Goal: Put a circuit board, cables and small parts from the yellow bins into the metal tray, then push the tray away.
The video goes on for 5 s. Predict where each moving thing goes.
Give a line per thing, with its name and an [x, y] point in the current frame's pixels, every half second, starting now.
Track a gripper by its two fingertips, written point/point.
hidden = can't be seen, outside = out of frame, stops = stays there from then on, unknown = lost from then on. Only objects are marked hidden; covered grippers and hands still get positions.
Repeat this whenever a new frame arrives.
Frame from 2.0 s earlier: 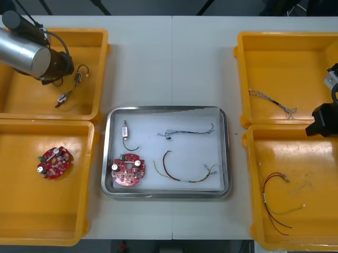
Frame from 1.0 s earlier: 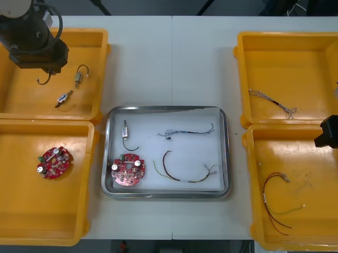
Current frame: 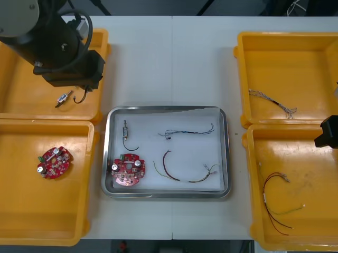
small silver solenoid with black wire: [86, 84] [107, 106] hidden hidden hidden hidden hidden [138, 138] stops
robot's left gripper: [96, 87]/[90, 88] [116, 109]/[110, 109] [136, 124]/[130, 123] [148, 130]/[143, 129] [148, 134]/[142, 133] [146, 134]/[141, 133] [149, 137]/[138, 134] [147, 142]/[131, 137] [97, 115]/[76, 111] [36, 113]/[13, 115] [33, 128]/[12, 128]
robot's right gripper: [316, 145]/[336, 146] [316, 145]/[336, 146] [316, 145]/[336, 146] [316, 145]/[336, 146] [316, 145]/[336, 146] [316, 145]/[336, 146] [316, 145]/[336, 146] [316, 145]/[336, 146] [316, 145]/[337, 146] [312, 150]/[333, 151] [282, 144]/[300, 141]

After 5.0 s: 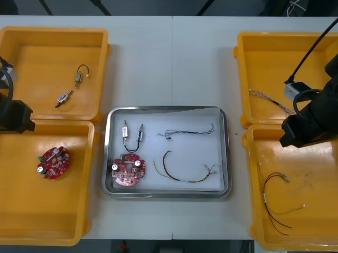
small silver solenoid with black wire: [138, 138] [138, 138] [138, 138] [138, 138] [138, 138] [138, 138] [138, 138] [138, 137] [139, 123] [141, 102] [147, 80]
metal tray: [166, 152] [166, 152] [166, 152] [166, 152] [166, 152] [166, 152] [166, 152] [166, 151] [167, 135] [169, 112] [173, 90]
small silver solenoid with black wire: [126, 135] [126, 135] [126, 135] [126, 135] [126, 135] [126, 135] [126, 135] [126, 135] [127, 121] [129, 100] [136, 77]
round red circuit board: [128, 170] [128, 170] [128, 170] [128, 170] [128, 170] [128, 170] [128, 170] [129, 169] [130, 153] [131, 130] [135, 104]
thin blue-grey cable bundle: [186, 132] [186, 132] [186, 132] [186, 132] [186, 132] [186, 132] [186, 132] [186, 131] [186, 116] [185, 100] hidden
red, black and yellow cable harness: [184, 173] [184, 173] [184, 173] hidden hidden [184, 173] [184, 173] [185, 171] [186, 154] [187, 130] [189, 107]
robot's left gripper: [33, 128]/[12, 128] [18, 126]/outside stops
robot's right gripper: [282, 144]/[300, 141] [245, 146]/[259, 136] [205, 169]/[209, 151] [191, 187]/[189, 167] [180, 201]/[177, 181] [178, 205]/[176, 186] [175, 208]/[174, 190] [174, 200]/[174, 194] [176, 179]/[176, 173] [177, 152]/[177, 147] [181, 127]/[181, 123]

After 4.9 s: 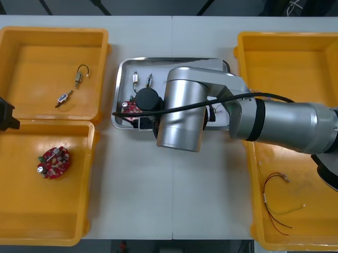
small silver solenoid with black wire: [147, 84] [148, 63] [140, 53] [144, 43] stops
metal tray: [173, 94] [173, 74] [166, 60] [169, 51] stops
small silver solenoid with black wire: [136, 81] [137, 59] [130, 50] [134, 41] stops
round red circuit board: [136, 109] [134, 84] [132, 75] [136, 66] stops
red, black and yellow cable harness: [189, 111] [186, 91] hidden hidden hidden hidden [184, 68] stops
robot's right gripper: [181, 132]/[181, 127] [173, 109]/[174, 105] [170, 92]/[170, 88] [174, 83]/[175, 79] [174, 87]/[174, 77] [174, 92]/[175, 76] [192, 93]/[199, 78] [224, 90]/[238, 78] [269, 101]/[288, 96] [308, 113]/[328, 113] [316, 129]/[337, 129]

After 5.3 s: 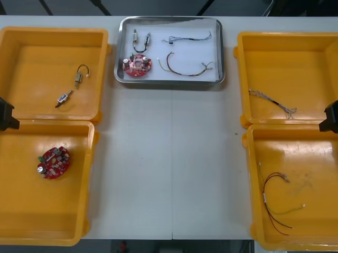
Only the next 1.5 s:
robot's right gripper: [320, 129]/outside [311, 130]/[331, 131] stops

